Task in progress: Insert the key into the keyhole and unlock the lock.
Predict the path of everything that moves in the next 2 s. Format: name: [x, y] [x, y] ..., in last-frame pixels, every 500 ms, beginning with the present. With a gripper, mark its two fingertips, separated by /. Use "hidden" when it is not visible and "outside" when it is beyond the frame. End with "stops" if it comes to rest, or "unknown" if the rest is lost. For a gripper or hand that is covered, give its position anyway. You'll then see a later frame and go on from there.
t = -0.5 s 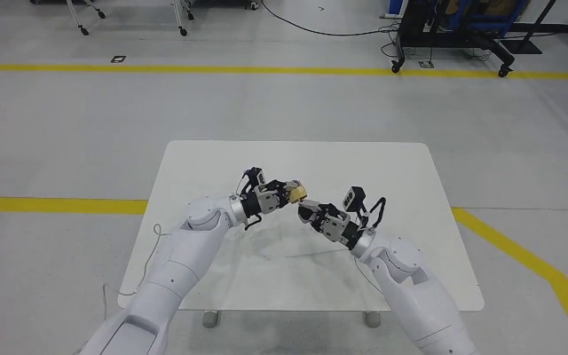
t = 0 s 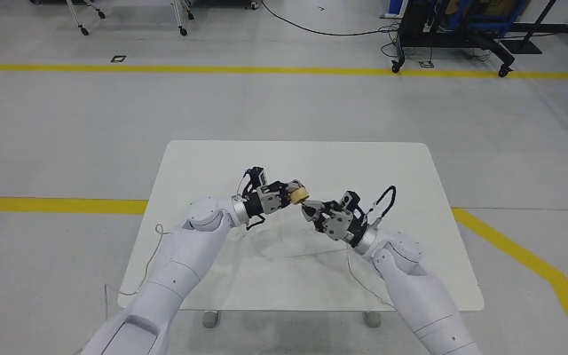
brass padlock: [298, 192] [299, 191] [295, 190] [308, 222] [310, 228]
small metal key: [303, 202] [308, 199] [300, 201] [315, 231] [316, 238]
robot's left gripper: [304, 184]/[304, 184] [302, 183]/[302, 182] [300, 181]/[299, 180] [309, 217]/[309, 217] [303, 224]/[318, 213]
robot's right gripper: [302, 201]/[302, 201] [308, 199]/[308, 199] [320, 185]/[307, 217] [403, 166]/[376, 196] [403, 165]/[376, 195]

